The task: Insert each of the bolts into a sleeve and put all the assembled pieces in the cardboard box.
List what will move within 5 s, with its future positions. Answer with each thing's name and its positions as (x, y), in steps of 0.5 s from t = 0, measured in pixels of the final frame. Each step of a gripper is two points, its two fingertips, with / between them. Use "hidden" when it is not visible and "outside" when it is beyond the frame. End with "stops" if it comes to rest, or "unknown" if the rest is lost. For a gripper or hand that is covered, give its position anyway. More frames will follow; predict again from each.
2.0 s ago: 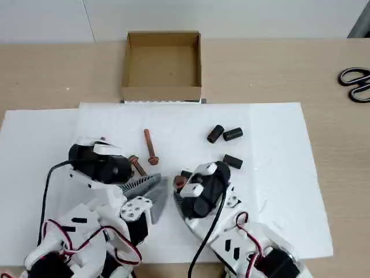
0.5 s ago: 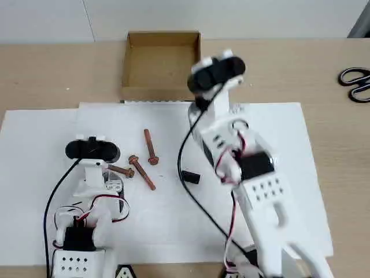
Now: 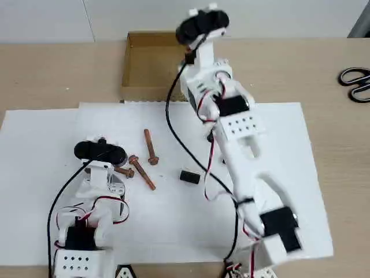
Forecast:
rusty bolt: (190, 55) (180, 55) (174, 54) hidden (184, 71) stops
black sleeve: (190, 58) (180, 57) (175, 56) hidden (183, 66) (185, 66) stops
left gripper: (110, 158)/(114, 158) (110, 158)/(114, 158) (110, 158)/(114, 158) (110, 158)/(114, 158) (108, 158)/(113, 158) (104, 158)/(109, 158) (101, 159)/(105, 159) (96, 159)/(101, 159) (89, 159)/(94, 159) stops
right gripper: (185, 60)/(197, 56) (176, 59)/(186, 55) (172, 60)/(182, 56) (179, 67)/(191, 63) (187, 89)/(198, 83) (189, 125)/(196, 116) (189, 159)/(195, 147) (187, 177)/(193, 163) (186, 183)/(193, 169) (187, 183)/(192, 171) (187, 179)/(191, 169)

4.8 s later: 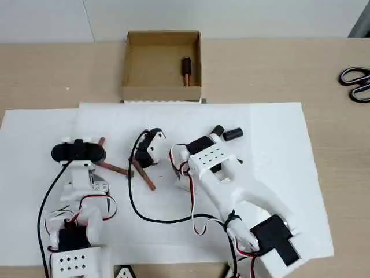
left gripper: (89, 159)/(94, 159) (88, 159)/(93, 159) (88, 158)/(93, 158) (82, 151)/(87, 151) (81, 153)/(86, 154) (84, 158)/(89, 166) (95, 159)/(98, 172) (108, 159)/(108, 175) (112, 160)/(110, 176) (118, 166)/(116, 174) (115, 156)/(115, 163)
right gripper: (187, 182)/(192, 172) (186, 174)/(191, 163) (221, 164)/(228, 155) (251, 170)/(260, 162) (262, 178)/(271, 171) stops

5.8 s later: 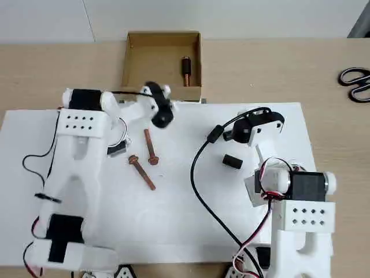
black sleeve: hidden hidden hidden hidden (183, 190) (183, 190) (181, 189) (180, 185) (180, 181) stops
rusty bolt: hidden hidden (125, 152) (128, 155) (145, 157) (161, 161) (166, 166) (165, 167) (161, 164) (160, 162) (160, 161)
left gripper: (110, 140)/(112, 147) (112, 140)/(118, 143) (114, 140)/(124, 140) (116, 146)/(127, 143) (131, 150)/(142, 145) (148, 153)/(160, 149) (155, 158)/(167, 156) (153, 158)/(165, 156) (148, 155)/(161, 153) (145, 152)/(159, 150) (146, 152)/(159, 148)
right gripper: (262, 178)/(272, 171) (242, 179)/(253, 171) (222, 180)/(234, 172) (199, 188)/(211, 180) (182, 195)/(194, 185) (176, 195)/(188, 185) (175, 194)/(187, 184) (174, 190)/(186, 181) (174, 186)/(186, 176) stops

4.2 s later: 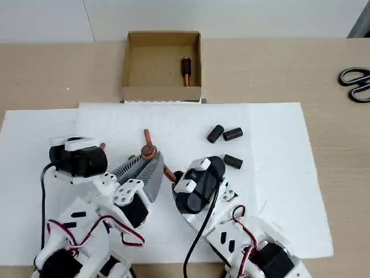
black sleeve: (180, 179) (180, 179) (180, 179) (179, 180) (177, 181) (177, 181) (180, 178) (196, 167) (208, 147) (204, 108) (197, 59)
rusty bolt: (160, 163) (160, 161) (161, 161) (163, 164) (167, 171) (174, 180) (182, 180) (198, 168) hidden hidden (196, 55)
left gripper: (146, 153)/(159, 152) (145, 152)/(159, 148) (146, 152)/(160, 148) (150, 153)/(163, 151) (155, 162)/(168, 160) (161, 174)/(175, 179) (153, 170)/(166, 179) (121, 160)/(128, 162) (99, 160)/(105, 161) (96, 161)/(102, 162) (99, 162)/(105, 162)
right gripper: (174, 184)/(186, 174) (174, 184)/(186, 174) (174, 184)/(186, 174) (173, 185)/(185, 175) (171, 186)/(183, 177) (171, 186)/(183, 176) (174, 182)/(186, 173) (188, 169)/(202, 163) (201, 149)/(214, 143) (197, 111)/(210, 105) (191, 62)/(203, 57)

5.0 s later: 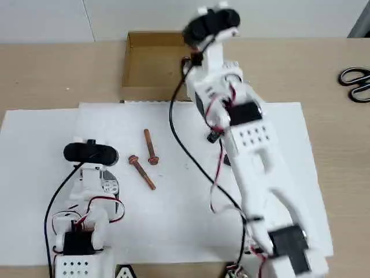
black sleeve: (197, 59) hidden hidden hidden (171, 76) stops
rusty bolt: (196, 55) hidden hidden (164, 65) stops
right gripper: (191, 62)/(203, 57) (178, 63)/(189, 58) (166, 64)/(177, 59) (168, 71)/(186, 64) (180, 75)/(197, 72) (191, 96)/(209, 96) (199, 121)/(219, 123) (203, 123)/(221, 128) (206, 127)/(222, 133) (209, 129)/(223, 135) (210, 130)/(221, 136)

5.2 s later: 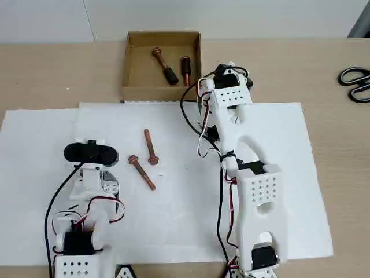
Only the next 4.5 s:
left gripper: (99, 162)/(105, 162) (97, 161)/(103, 161) (91, 153)/(97, 153) (82, 135)/(88, 136) (95, 140)/(102, 141) (109, 152)/(119, 150) (116, 159)/(130, 153) (123, 167)/(141, 155) (126, 171)/(145, 158) (128, 173)/(144, 162)
right gripper: (210, 130)/(220, 136) (210, 104)/(221, 108) (218, 92)/(230, 95) (235, 117)/(247, 120) (251, 145)/(263, 149) (259, 154)/(271, 158) (262, 153)/(274, 158) (264, 153)/(277, 158) stops

